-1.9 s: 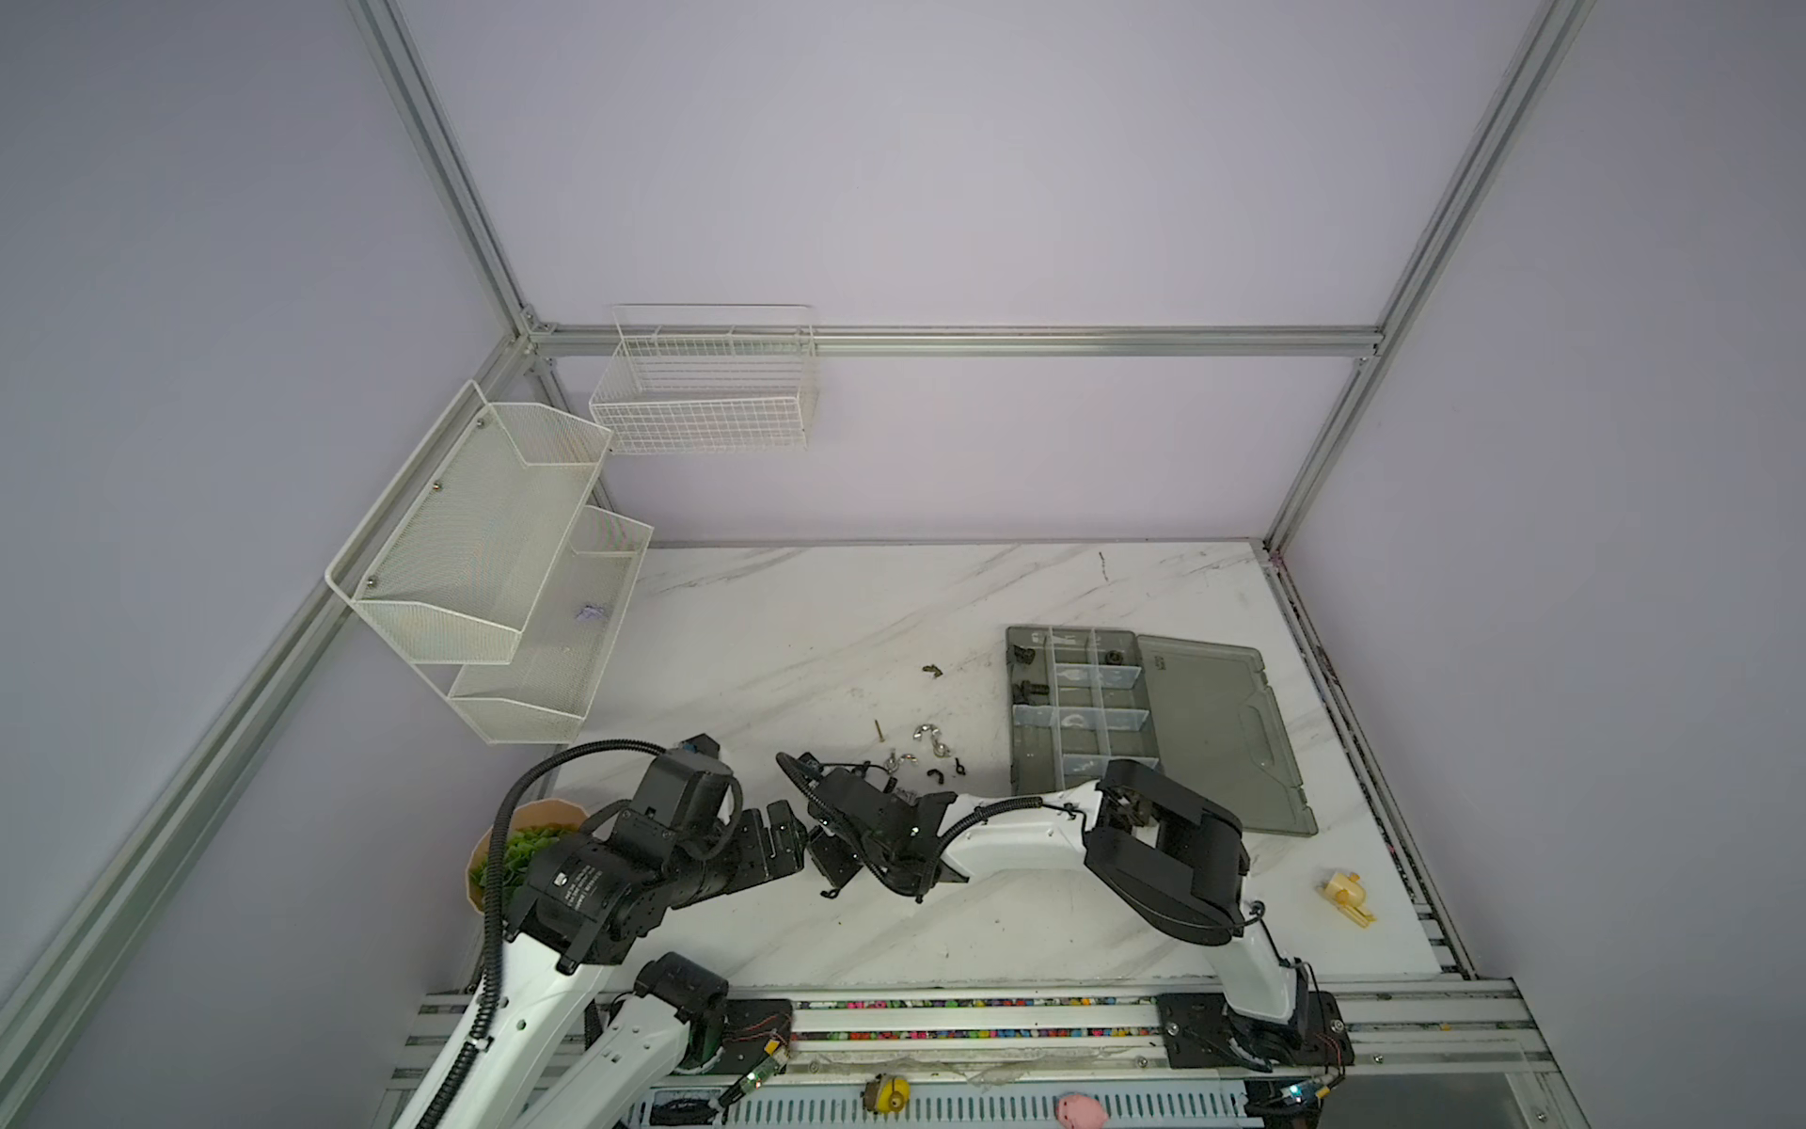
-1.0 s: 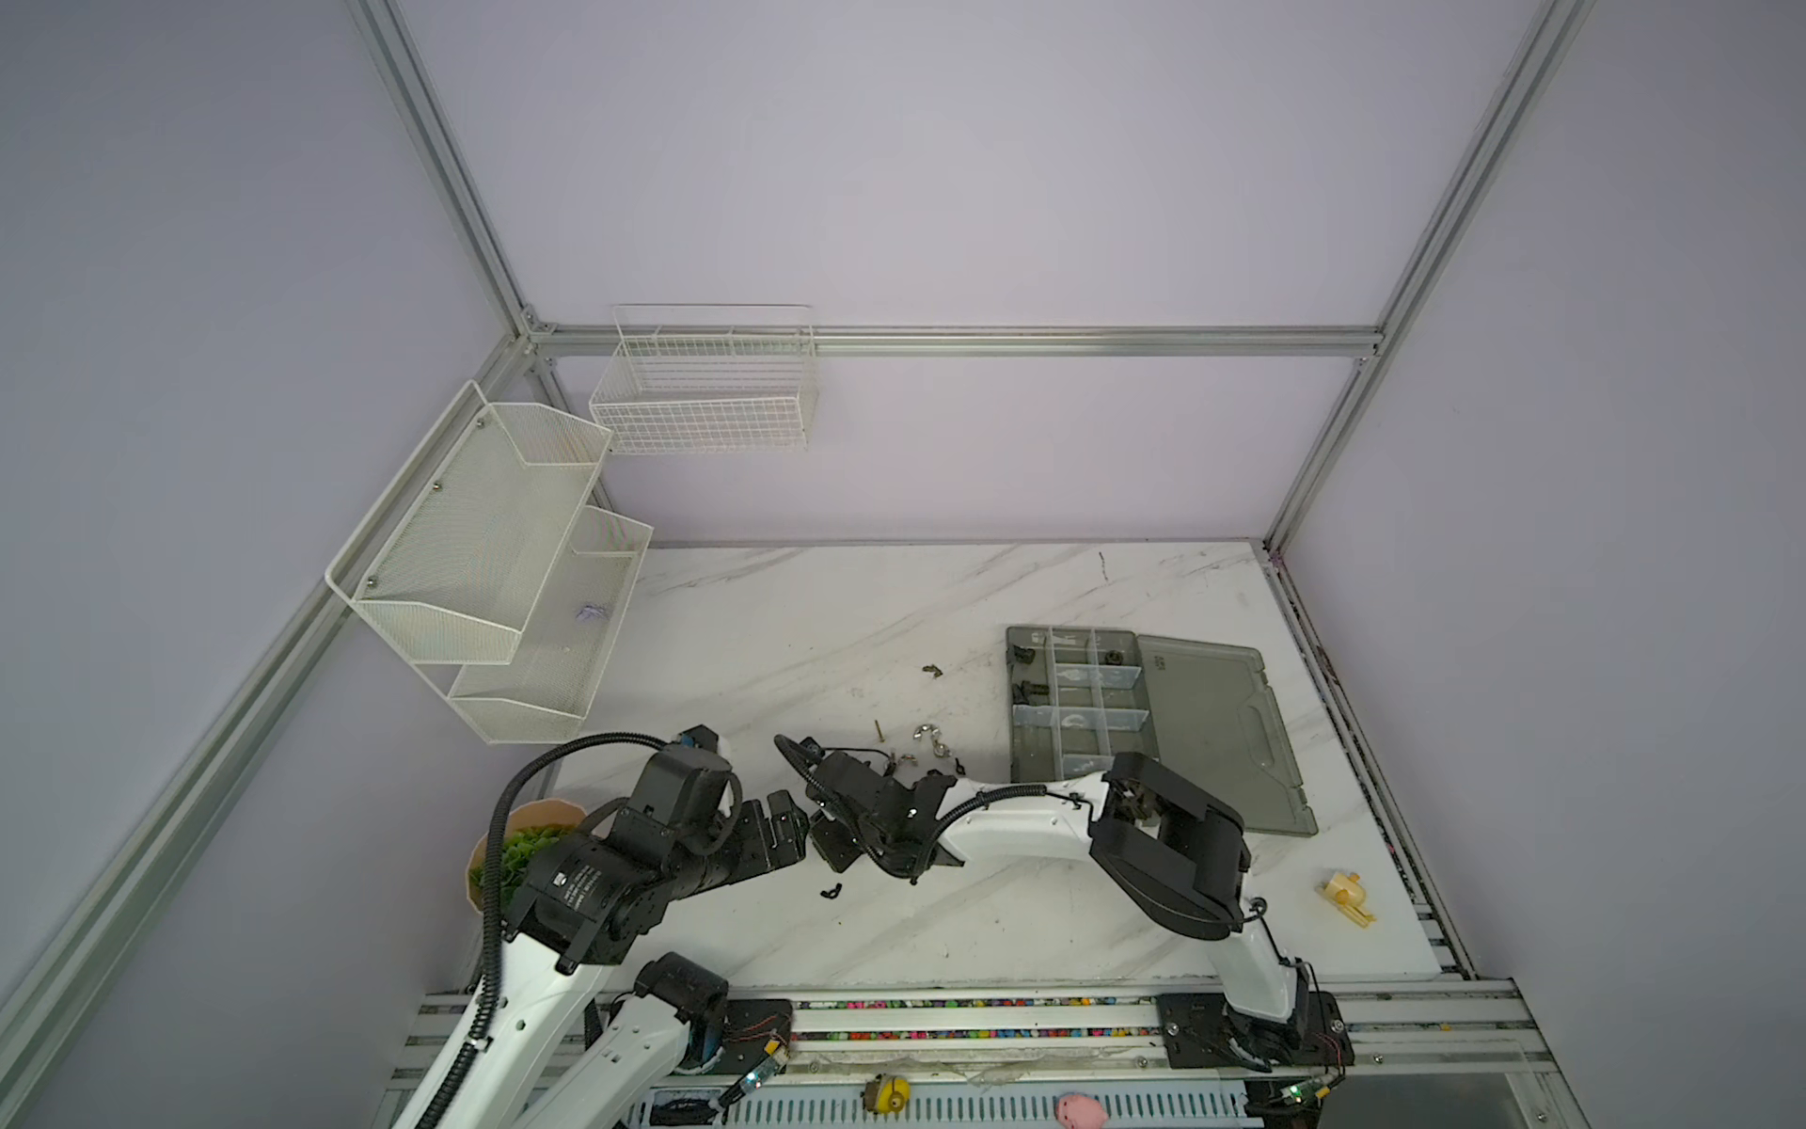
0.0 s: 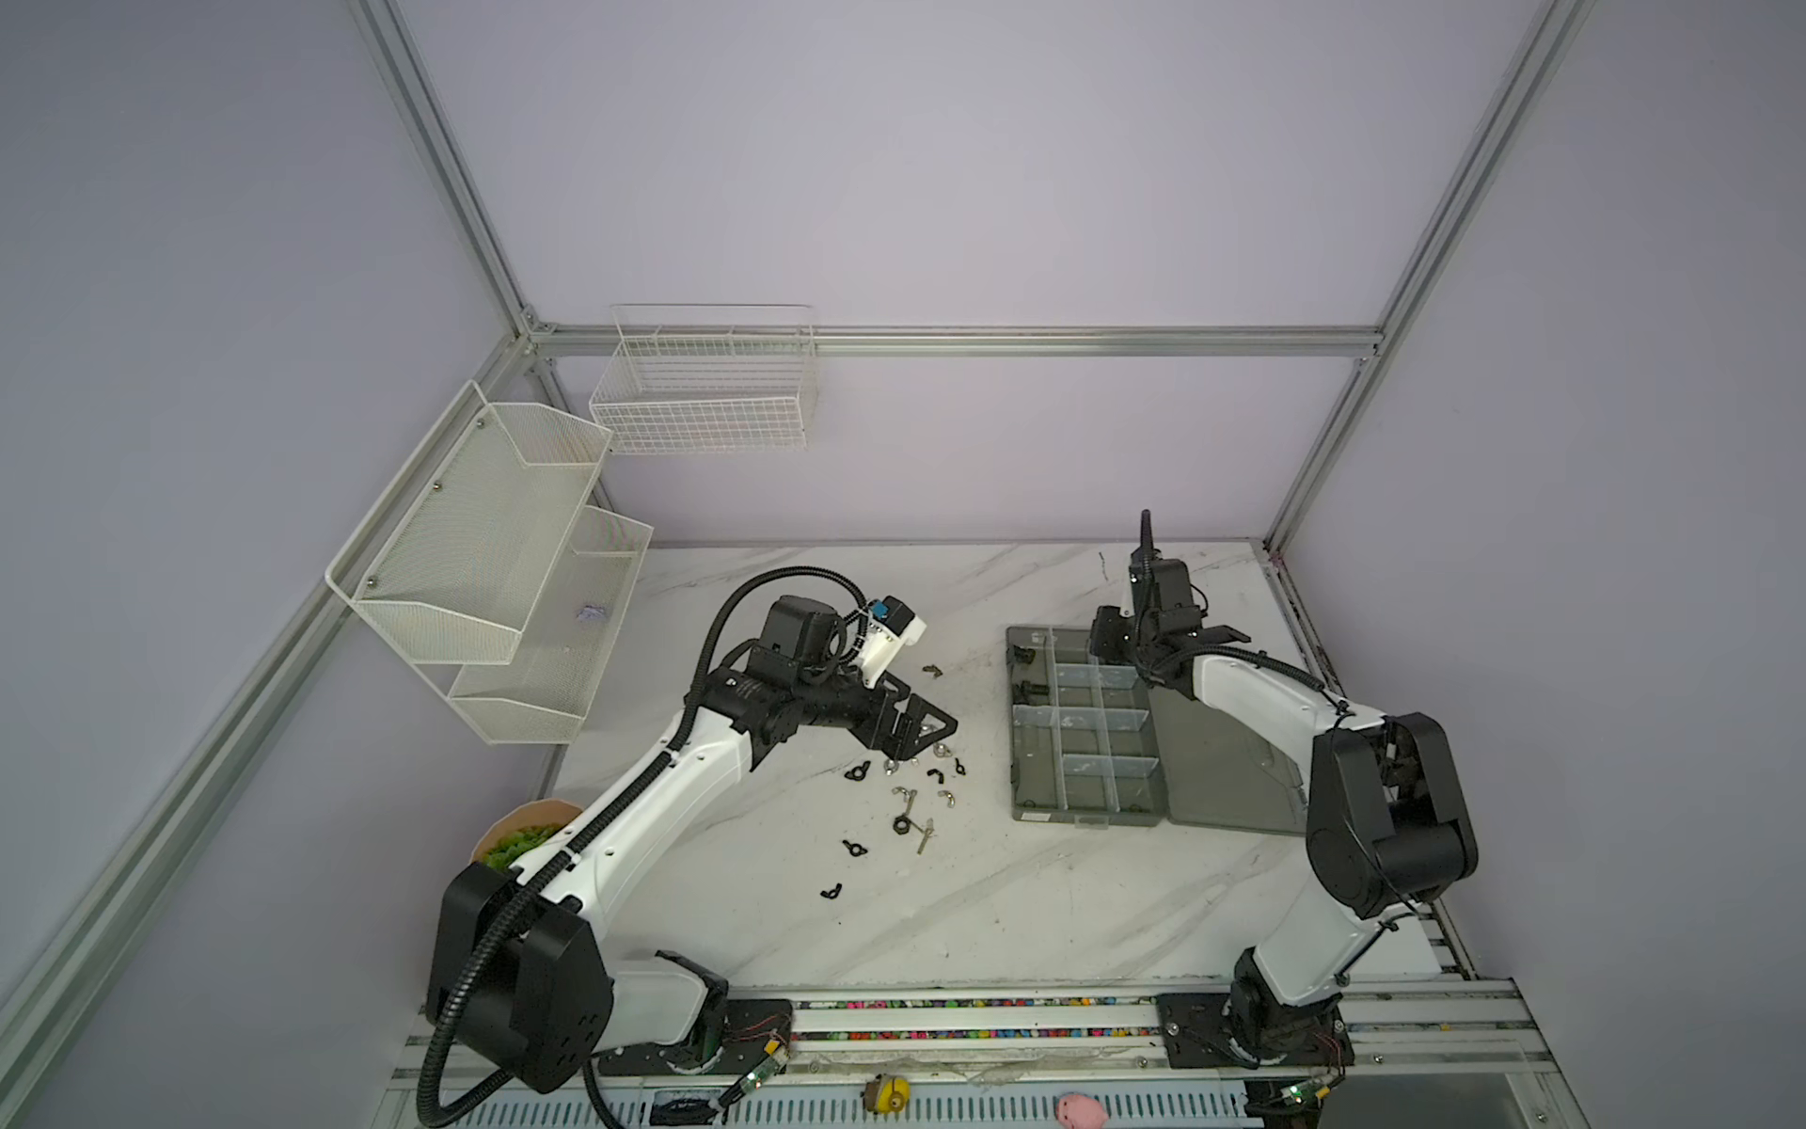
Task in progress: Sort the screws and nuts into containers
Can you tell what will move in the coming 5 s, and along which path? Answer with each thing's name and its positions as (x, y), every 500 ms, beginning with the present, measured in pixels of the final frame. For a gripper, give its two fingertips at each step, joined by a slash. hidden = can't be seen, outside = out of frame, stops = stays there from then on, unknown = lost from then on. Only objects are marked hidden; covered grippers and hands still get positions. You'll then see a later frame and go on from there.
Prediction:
robot's left gripper: (910, 692)/(954, 725) (925, 663)/(964, 706) (922, 658)/(963, 703) (920, 655)/(961, 701) (911, 665)/(953, 714) (831, 725)/(893, 760) (812, 758)/(877, 781) stops
robot's right gripper: (1094, 627)/(1108, 630) (1109, 636)/(1123, 638) (1108, 645)/(1121, 647) (1108, 643)/(1129, 646) (1057, 636)/(1080, 635) (990, 690)/(1012, 687) (900, 773)/(919, 764) (881, 808)/(895, 801) (886, 825)/(904, 815) stops

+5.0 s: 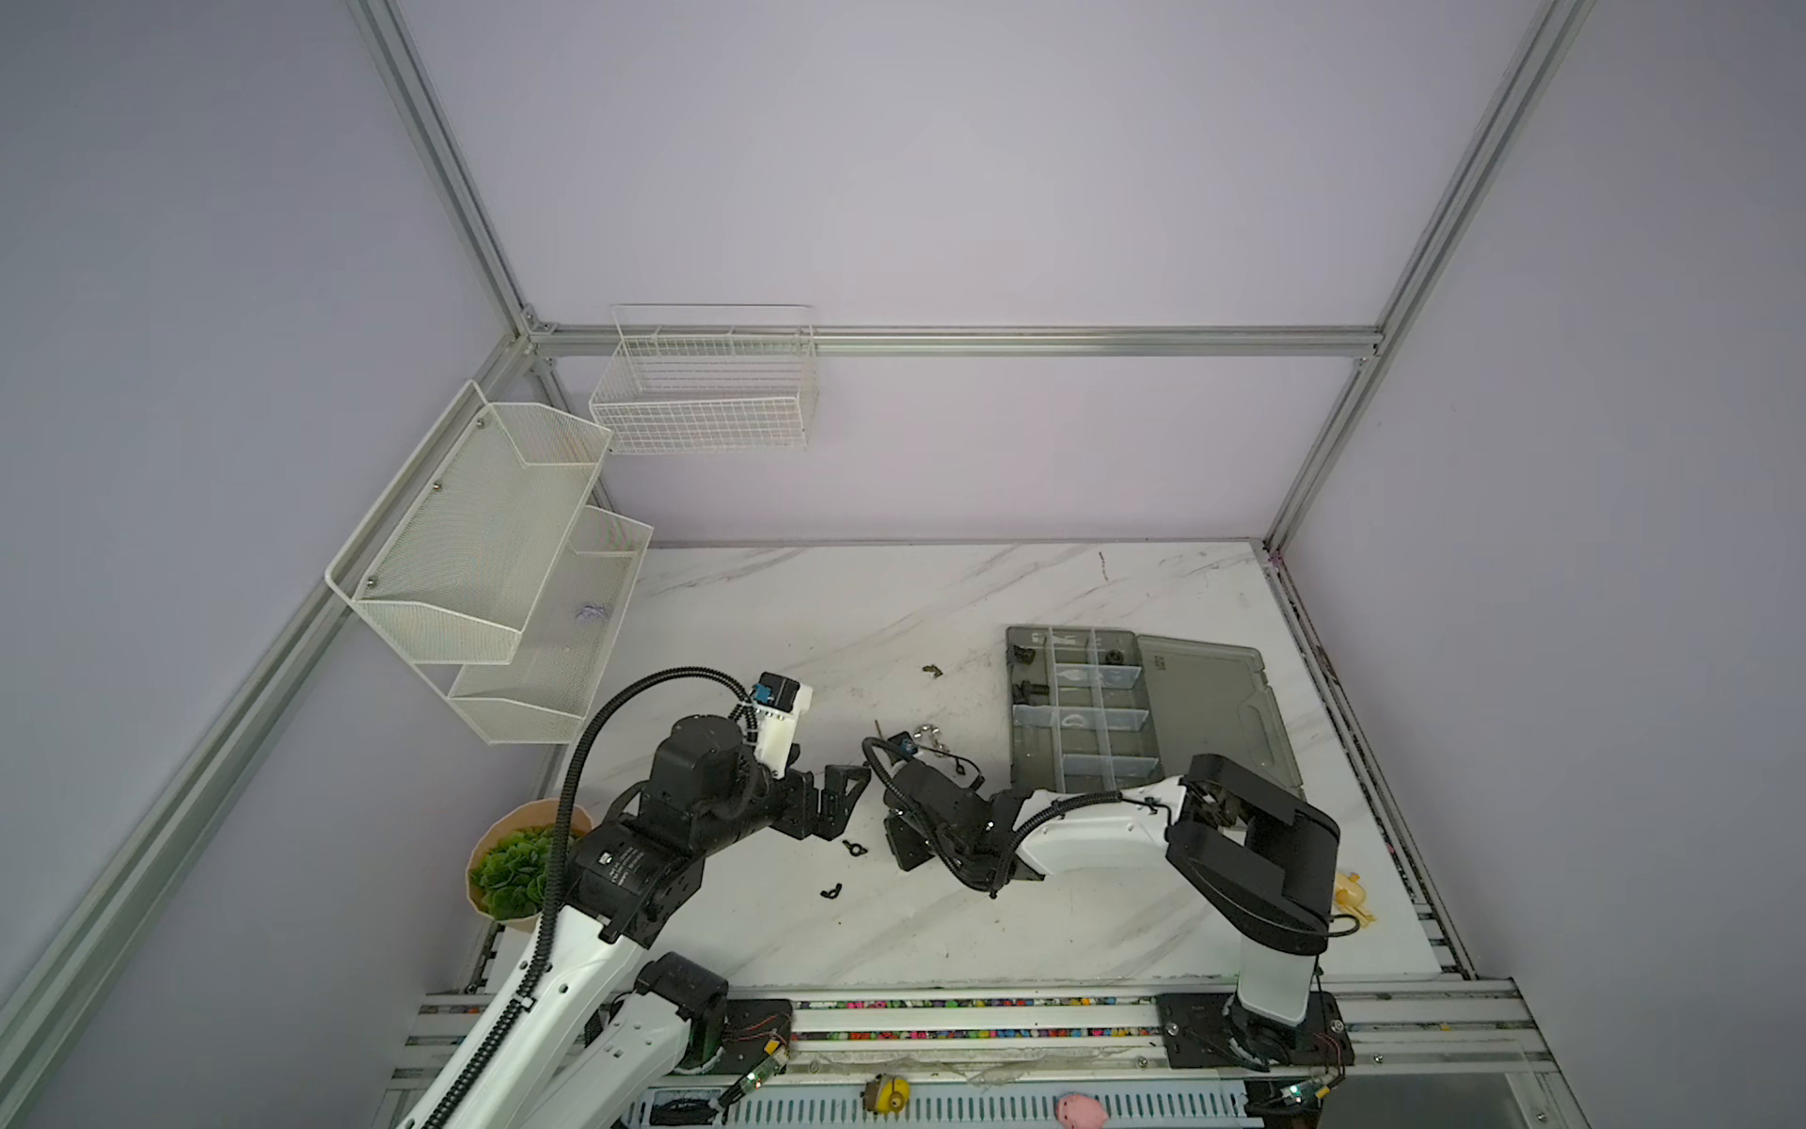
robot's left gripper: (801, 751)/(869, 774) (801, 751)/(869, 774) (801, 751)/(868, 774) (815, 750)/(879, 776) (846, 750)/(899, 785) (844, 745)/(898, 782) (834, 741)/(891, 774) (785, 722)/(851, 743) (765, 747)/(835, 757) stops
robot's right gripper: (892, 821)/(904, 815) (891, 821)/(902, 816) (891, 811)/(903, 805) (1029, 656)/(1040, 657) (1112, 641)/(1123, 643) (1108, 638)/(1133, 641) (1024, 608)/(1053, 602) (904, 706)/(925, 685) (847, 775)/(860, 753) stops

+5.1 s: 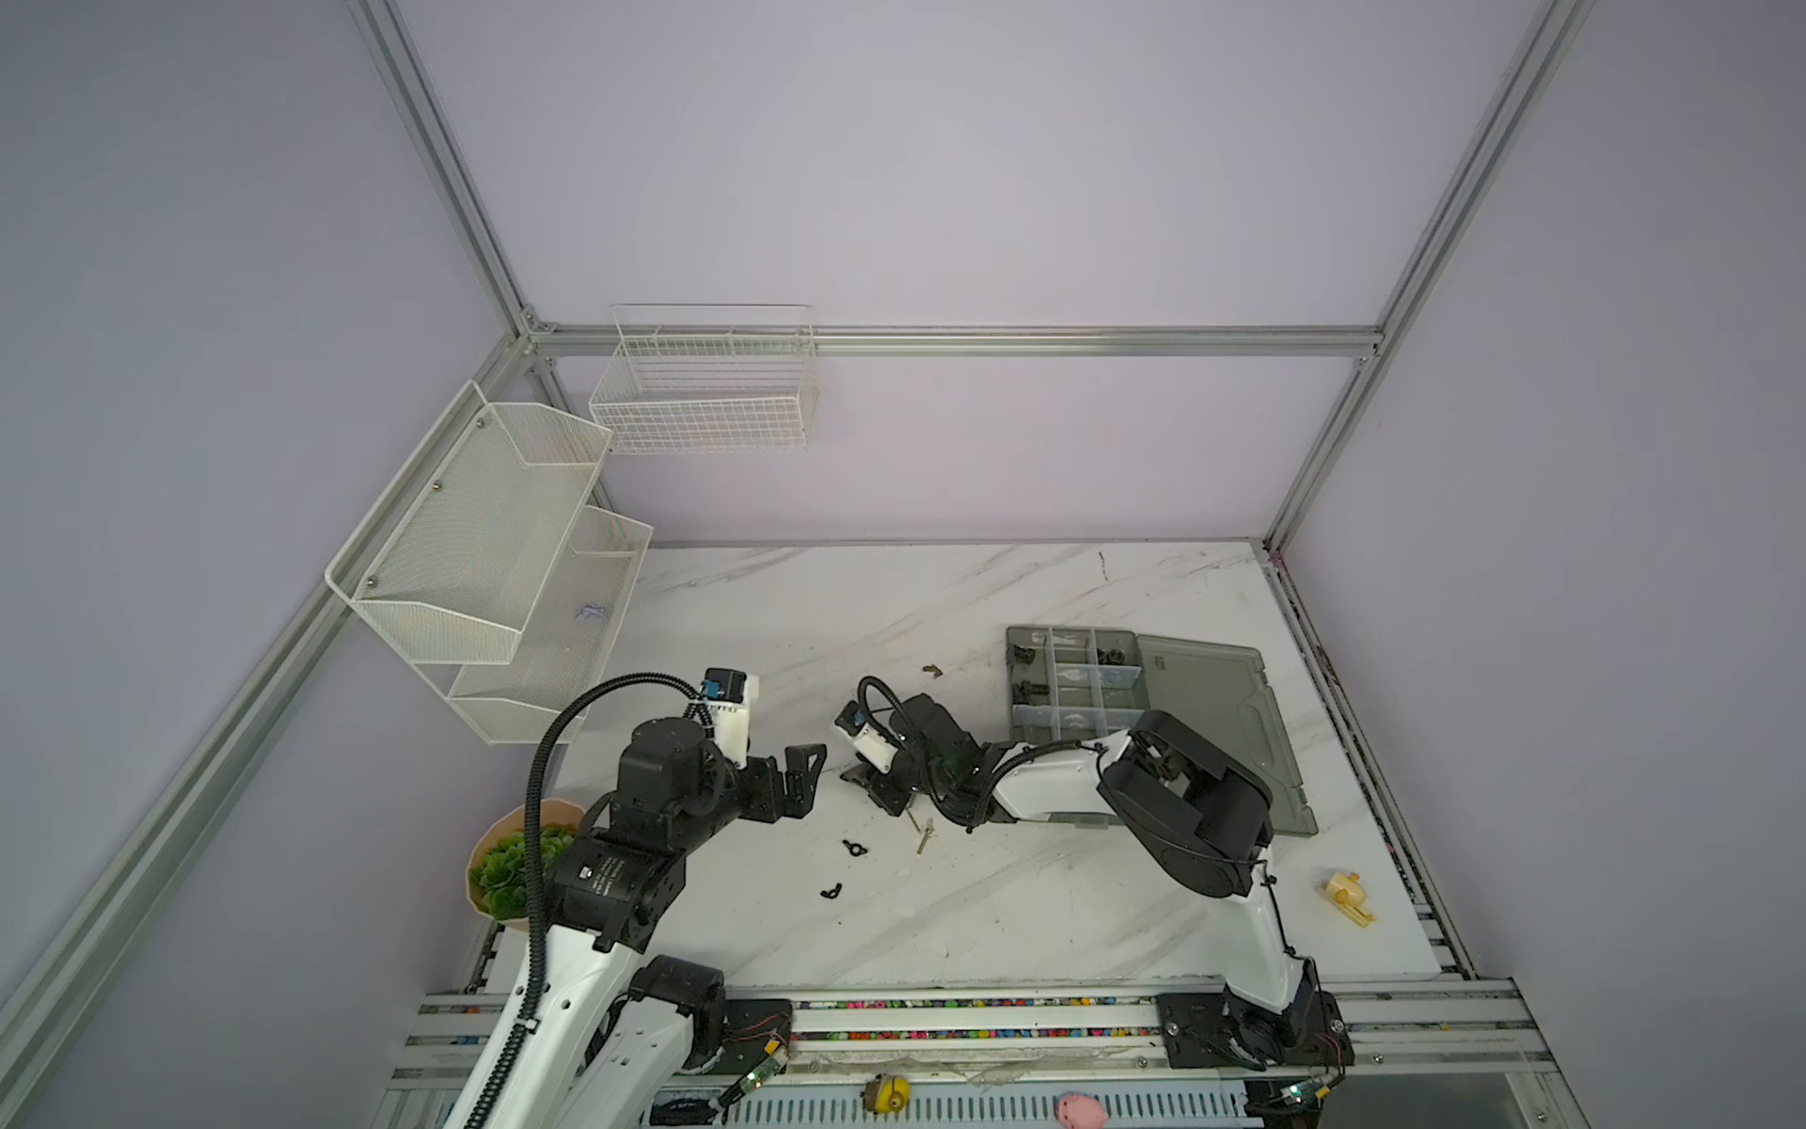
black eye bolt: (855, 773) (857, 771) (860, 769) hidden hidden hidden hidden hidden (1106, 658) stops
robot's left gripper: (752, 741)/(824, 750) (749, 741)/(823, 750) (747, 740)/(821, 749) (757, 743)/(829, 753) (833, 749)/(884, 775) (841, 745)/(889, 781) (834, 743)/(885, 779) (806, 747)/(867, 774) (821, 766)/(878, 788) (793, 787)/(858, 784) (786, 779)/(853, 779)
robot's right gripper: (846, 778)/(856, 761) (849, 773)/(857, 761) (851, 769)/(852, 767) (909, 692)/(911, 690) (1065, 620)/(1067, 621) (1066, 638)/(1068, 639) (1066, 630)/(1075, 631) (986, 643)/(1015, 635) (891, 791)/(907, 764) (870, 851)/(880, 824) (859, 858)/(866, 838)

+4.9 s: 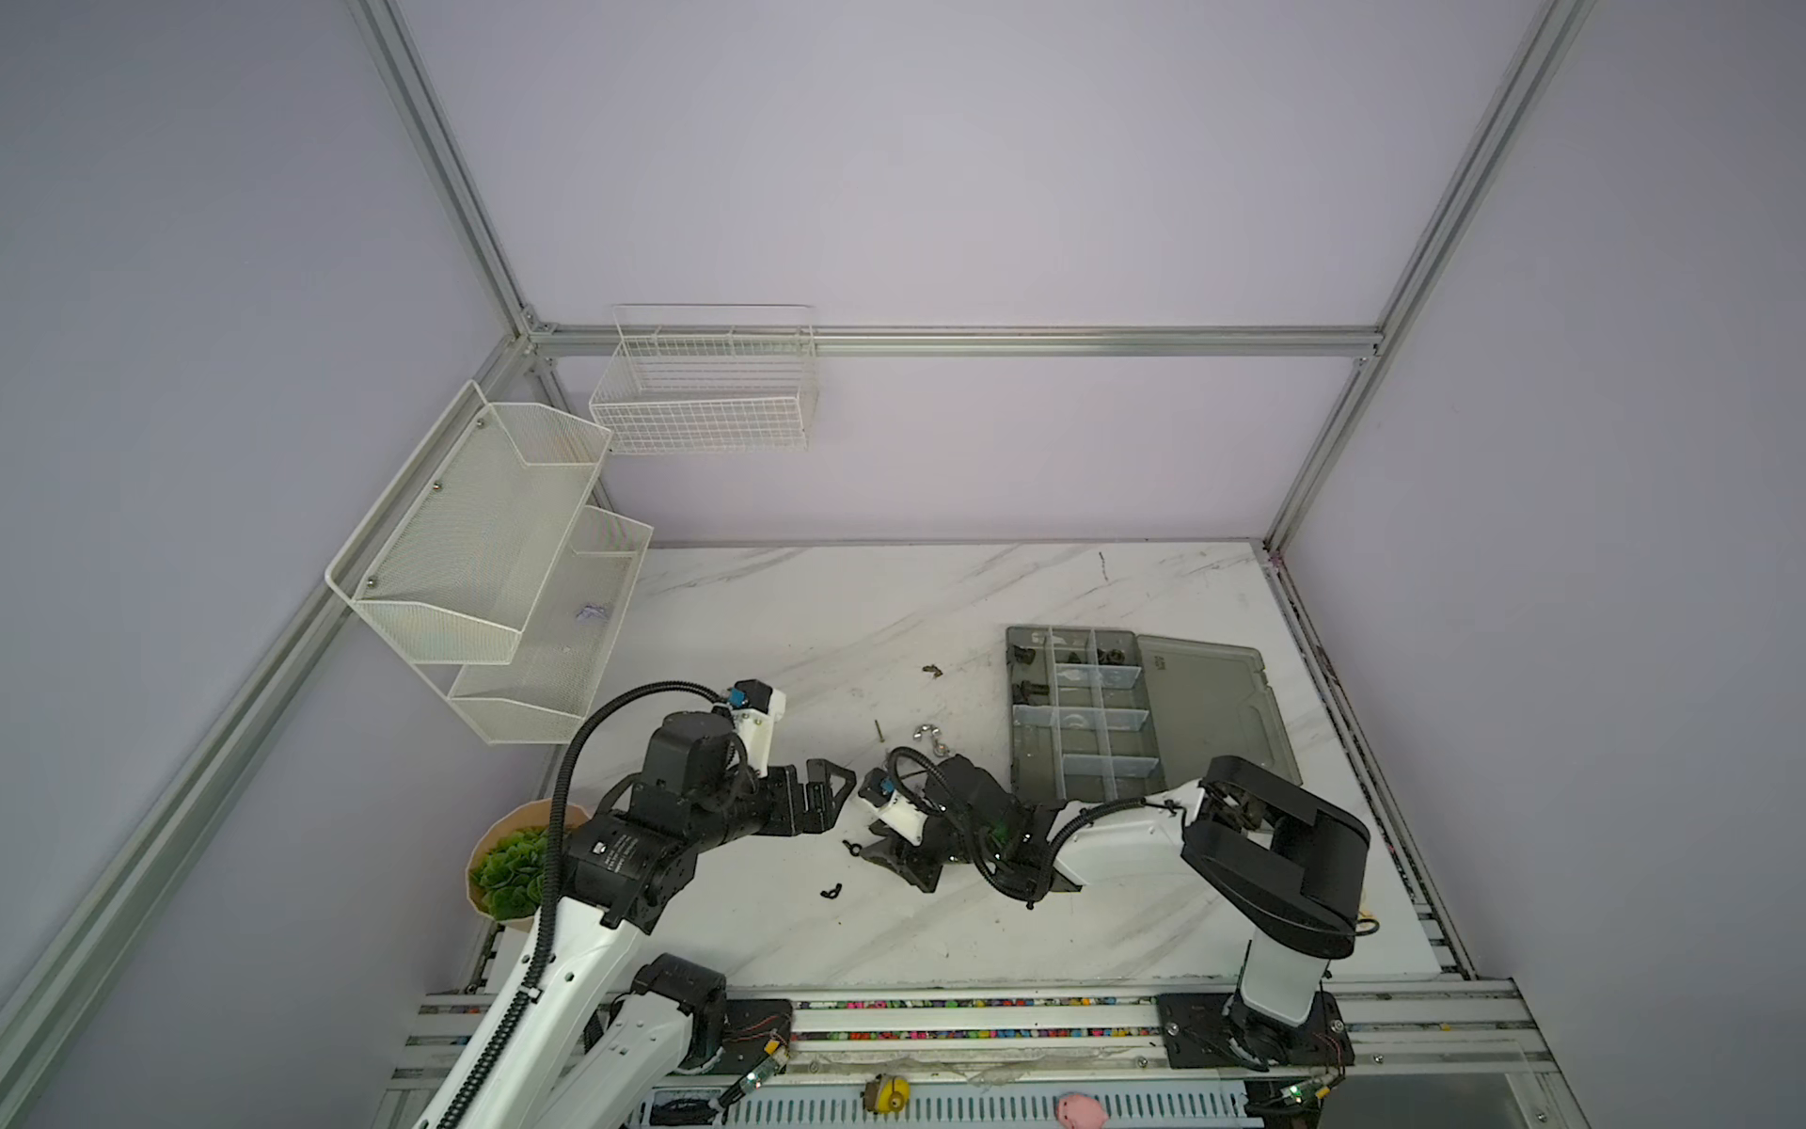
black eye bolt: (855, 847) (855, 847) (857, 833) (926, 731) (999, 666) hidden hidden hidden hidden (1109, 655) (1109, 655)
robot's left gripper: (788, 779)/(854, 779) (774, 774)/(843, 775) (773, 774)/(842, 774) (777, 766)/(844, 767) (833, 765)/(887, 774) (838, 759)/(889, 774) (836, 757)/(888, 773) (832, 756)/(886, 771) (823, 752)/(879, 767) stops
robot's right gripper: (862, 857)/(870, 835) (857, 859)/(863, 845) (855, 846)/(856, 844) (929, 741)/(930, 740) (1023, 648)/(1024, 648) (1075, 634)/(1076, 634) (1083, 640)/(1087, 641) (1076, 635)/(1095, 637) (1004, 653)/(1023, 648) (911, 719)/(926, 706) (912, 731)/(928, 717)

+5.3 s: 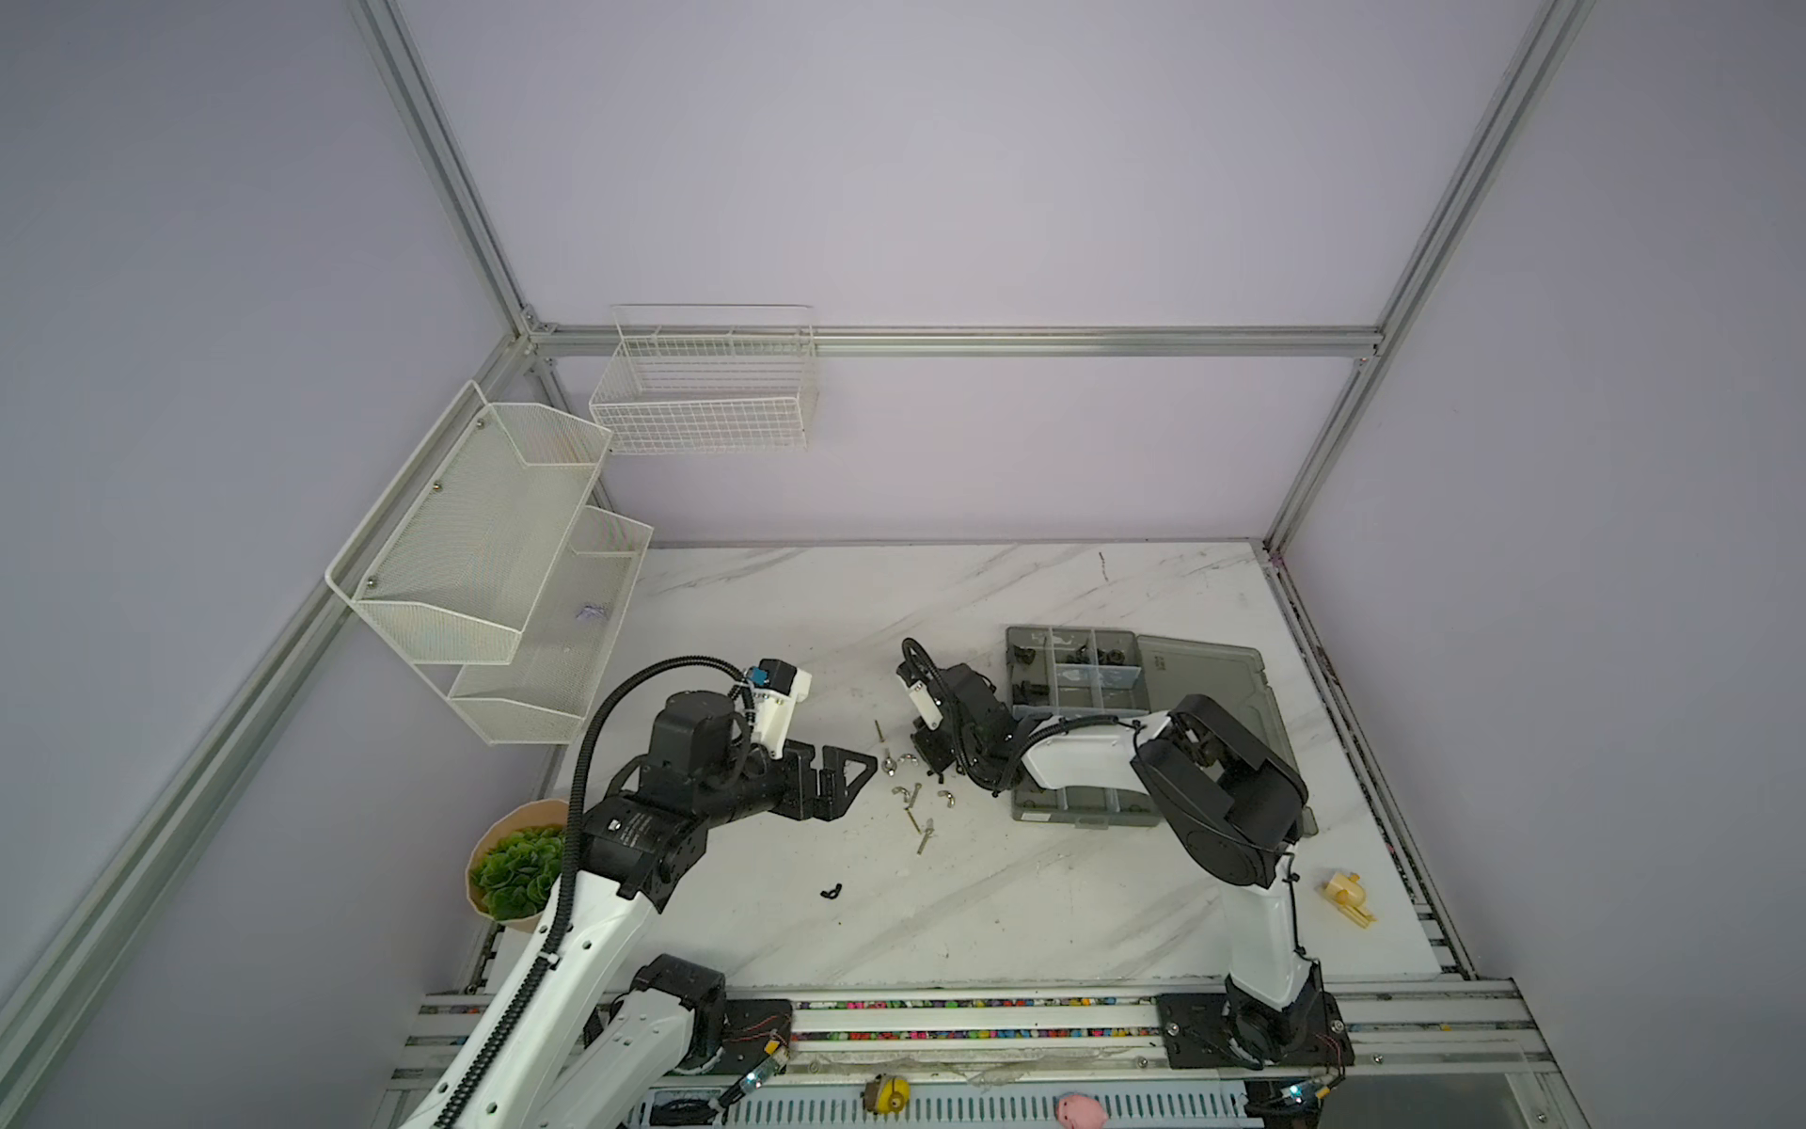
robot's right gripper: (917, 724)/(926, 716) (918, 724)/(927, 716) (925, 724)/(936, 716) (948, 708)/(961, 701) (946, 700)/(961, 692) (932, 713)/(949, 702) (926, 724)/(942, 713) (938, 732)/(950, 723) (943, 729)/(945, 728) (951, 696)/(952, 694) (1095, 638)/(1098, 639)

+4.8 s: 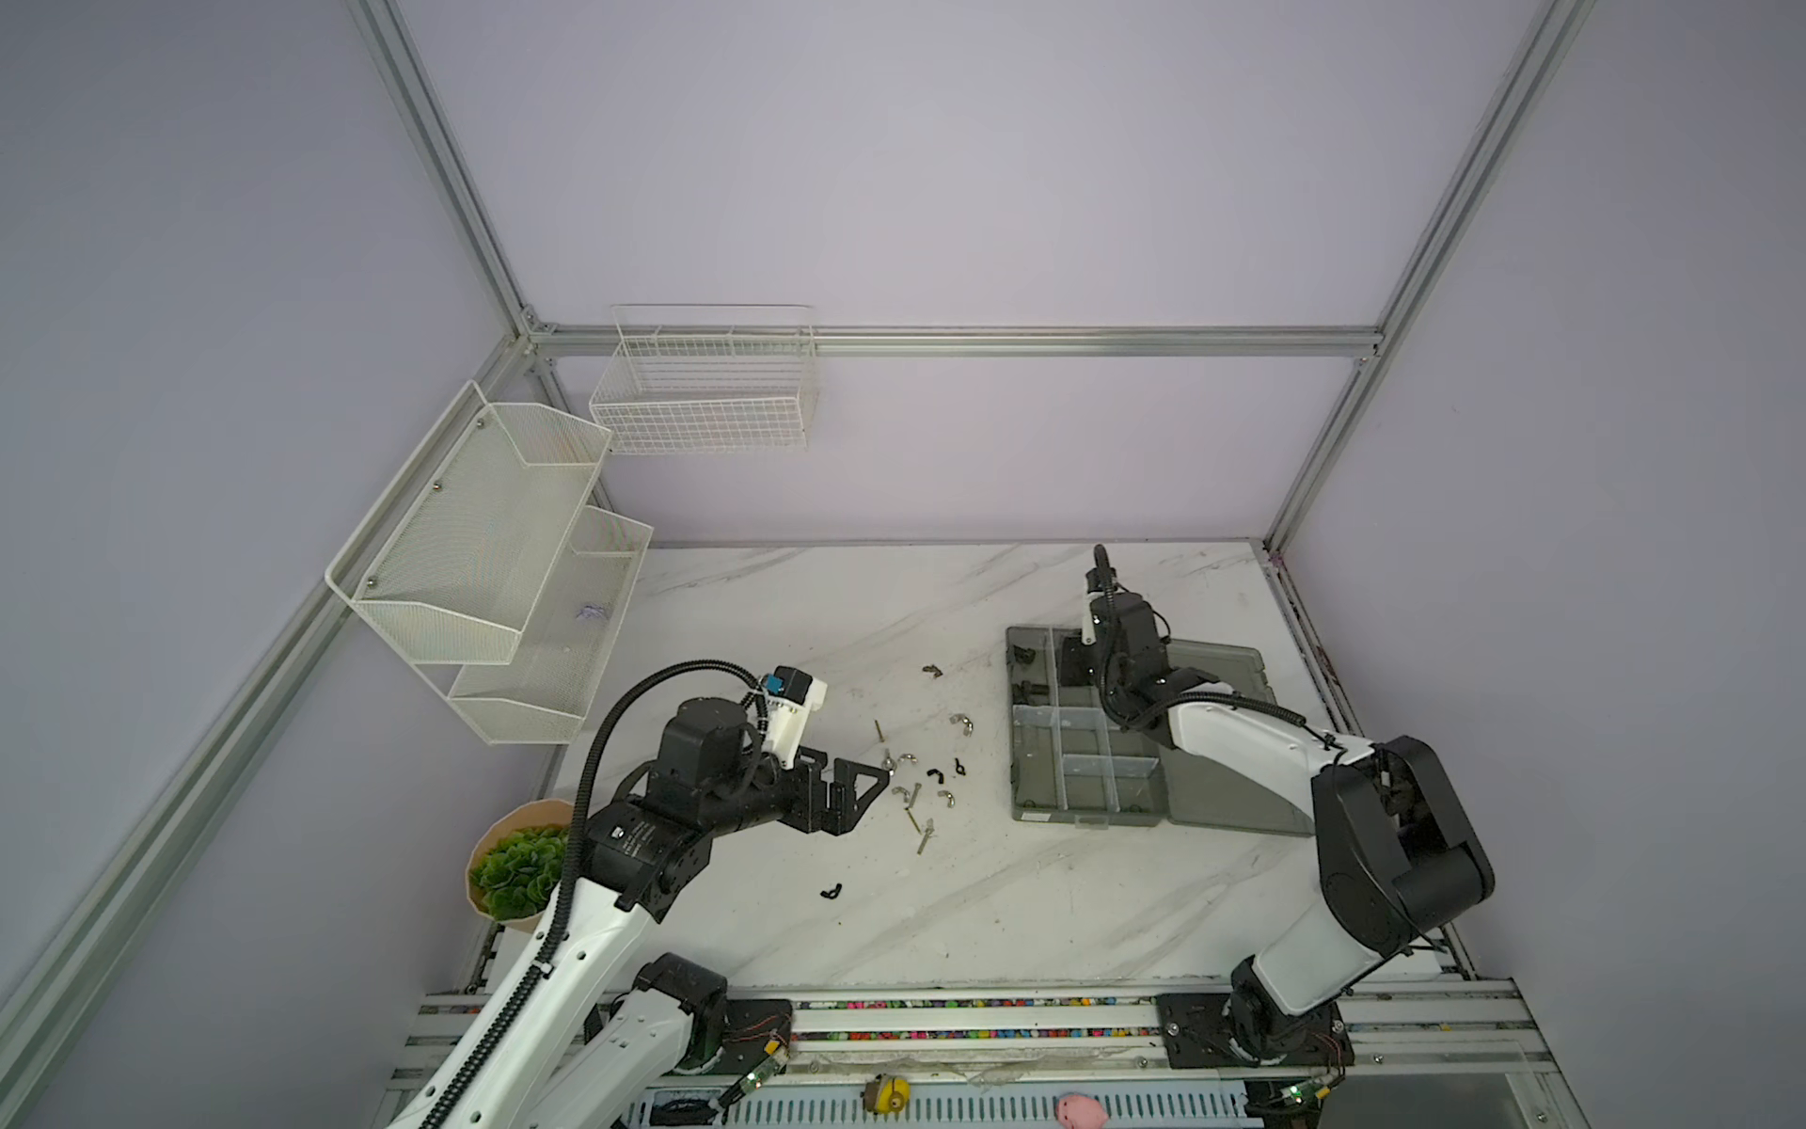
robot's right gripper: (1065, 641)/(1067, 641) (1100, 644)/(1102, 644) (1079, 662)/(1081, 662) (1062, 664)/(1070, 664) (997, 668)/(1014, 662) (949, 720)/(963, 711) (958, 715)/(968, 708) (960, 716)/(964, 713) (1008, 665)/(1011, 664) (1066, 657)/(1070, 656) (1071, 656)/(1075, 655)

